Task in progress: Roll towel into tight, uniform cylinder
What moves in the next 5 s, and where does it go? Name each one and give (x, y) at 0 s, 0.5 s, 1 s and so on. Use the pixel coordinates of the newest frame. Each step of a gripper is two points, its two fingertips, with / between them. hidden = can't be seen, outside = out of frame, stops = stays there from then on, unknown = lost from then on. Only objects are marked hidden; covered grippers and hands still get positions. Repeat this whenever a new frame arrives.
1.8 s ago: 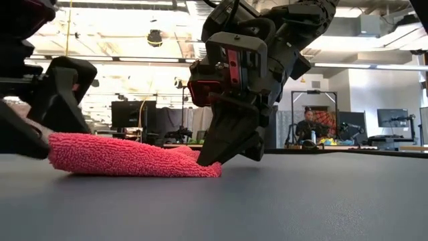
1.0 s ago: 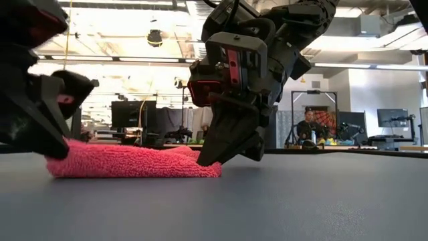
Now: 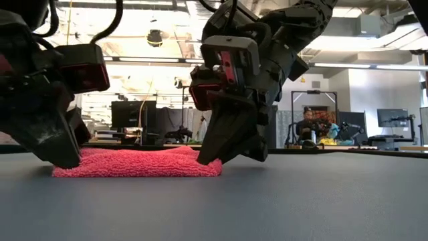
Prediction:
robot's left gripper: (50, 201)/(50, 201) (56, 201)/(56, 201) (56, 201)/(56, 201) (56, 201)/(56, 201) (53, 202)/(53, 202) (57, 199)/(56, 199) (56, 142)/(49, 139) (76, 93)/(66, 92) (102, 126)/(66, 137) (98, 155)/(67, 172) (104, 154)/(79, 169)
robot's right gripper: (199, 185)/(203, 191) (202, 132)/(203, 136) (198, 159)/(194, 147) (199, 185)/(191, 161) (197, 186)/(191, 168) (202, 185)/(201, 183) (200, 189)/(200, 189) stops

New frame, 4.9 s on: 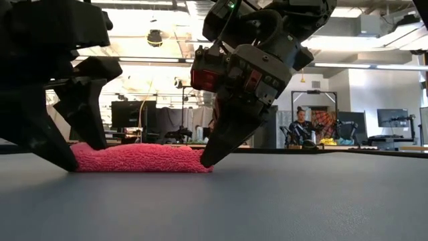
pink towel: (138, 159) (138, 160) (130, 161) (122, 160) (120, 159) (120, 157) (118, 158) (116, 159) (113, 158) (110, 157) (107, 155)
robot's left gripper: (104, 151)/(77, 168) (88, 175)/(79, 180) (59, 187)/(58, 187) (37, 195)/(37, 194) (41, 193)/(41, 193) (47, 192)/(47, 192) (47, 192)/(47, 192) (47, 190)/(46, 189) (46, 172)/(35, 166) (68, 109)/(58, 102) (55, 104)/(35, 102)
robot's right gripper: (201, 188)/(201, 188) (201, 188)/(201, 188) (205, 188)/(205, 189) (191, 177)/(192, 179) (197, 151)/(203, 162) (183, 141)/(184, 130) (175, 182)/(177, 168) (176, 186)/(176, 173) (171, 192)/(171, 191) (162, 188)/(162, 188) (163, 182)/(163, 183)

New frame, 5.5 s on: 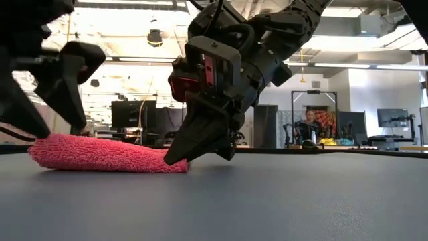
pink towel: (107, 155) (102, 157) (98, 160) (97, 161) (107, 160) (118, 147) (115, 150) (116, 153) (118, 155) (124, 155) (126, 155)
robot's left gripper: (82, 127)/(49, 136) (76, 169)/(52, 182) (36, 181)/(35, 181) (13, 187)/(13, 187) (37, 177)/(31, 175) (83, 97)/(73, 92) (99, 77)/(90, 73) (121, 138)/(121, 138) (117, 150)/(117, 150) (126, 153)/(126, 153) (124, 156)/(124, 156)
robot's right gripper: (163, 183)/(164, 184) (164, 182)/(164, 183) (162, 184)/(163, 185) (153, 181)/(154, 182) (161, 188)/(162, 189) (162, 187)/(163, 188) (163, 188)/(164, 189) (163, 188)/(164, 189) (156, 181)/(163, 186) (157, 168)/(165, 178) (166, 157)/(174, 166)

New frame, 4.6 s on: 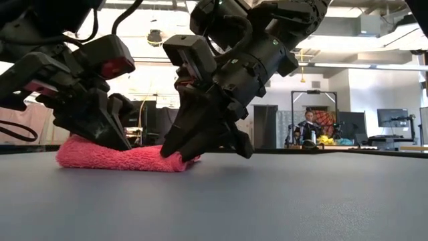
pink towel: (126, 155) (126, 155) (129, 153) (129, 153) (130, 153) (130, 153) (132, 154) (134, 155) stops
robot's left gripper: (126, 154)/(126, 154) (124, 156)/(124, 156) (127, 160)/(127, 160) (130, 160)/(130, 160) (129, 161)/(129, 161) (129, 161)/(129, 161) (120, 162)/(120, 162) (132, 145)/(132, 145) (104, 124)/(98, 123) (131, 141)/(100, 146) (121, 168)/(95, 177)
robot's right gripper: (156, 168)/(165, 178) (172, 155)/(180, 163) (169, 139)/(172, 142) (168, 148)/(171, 140) (164, 161)/(167, 144) (162, 172)/(165, 165) (154, 180)/(156, 181) (157, 188)/(159, 190) (158, 191)/(161, 192) (157, 190)/(160, 192) (156, 188)/(158, 190)

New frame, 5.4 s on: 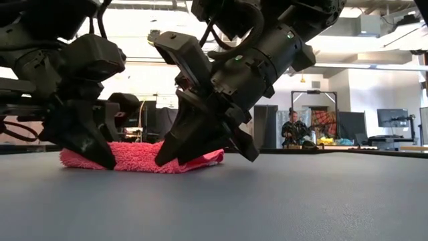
pink towel: (139, 157) (142, 155) (139, 154) (136, 153) (136, 153) (137, 154) (151, 157) (145, 157) (144, 157) (140, 157) (139, 159)
robot's left gripper: (112, 173)/(110, 174) (109, 173)/(108, 173) (113, 158)/(113, 158) (113, 152)/(112, 152) (112, 158)/(112, 157) (113, 160)/(111, 158) (129, 156)/(117, 145) (153, 133)/(142, 124) (148, 172)/(143, 170) (118, 184)/(118, 184) (122, 148)/(122, 148)
robot's right gripper: (155, 188)/(159, 191) (179, 174)/(191, 184) (158, 127)/(168, 130) (147, 141)/(162, 129) (135, 170)/(151, 154) (138, 176)/(146, 170) (129, 175)/(132, 174) (129, 178)/(130, 178) (134, 174)/(136, 174) (154, 189)/(156, 189) (134, 187)/(136, 188)

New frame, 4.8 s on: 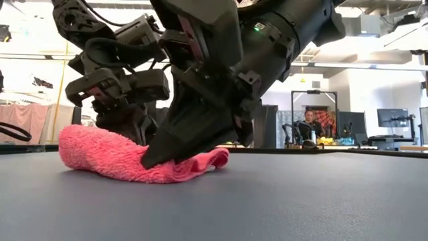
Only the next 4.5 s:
pink towel: (138, 158) (139, 160) (139, 160) (139, 160) (134, 159) (129, 158) (135, 157) (144, 155) (154, 154) (161, 154)
robot's left gripper: (121, 178)/(121, 178) (105, 117)/(105, 117) (84, 108)/(57, 102) (101, 135)/(58, 133) (79, 147)/(63, 146) (68, 147)/(67, 147) (75, 157)/(75, 157) (105, 148)/(105, 148) (106, 152)/(106, 152) (109, 170)/(109, 170)
robot's right gripper: (138, 187)/(140, 188) (132, 194)/(134, 196) (133, 192)/(135, 194) (133, 194)/(135, 195) (133, 192)/(134, 194) (146, 173)/(151, 178) (148, 169)/(161, 184) (148, 101)/(156, 113) (116, 120)/(118, 121) (137, 152)/(138, 152)

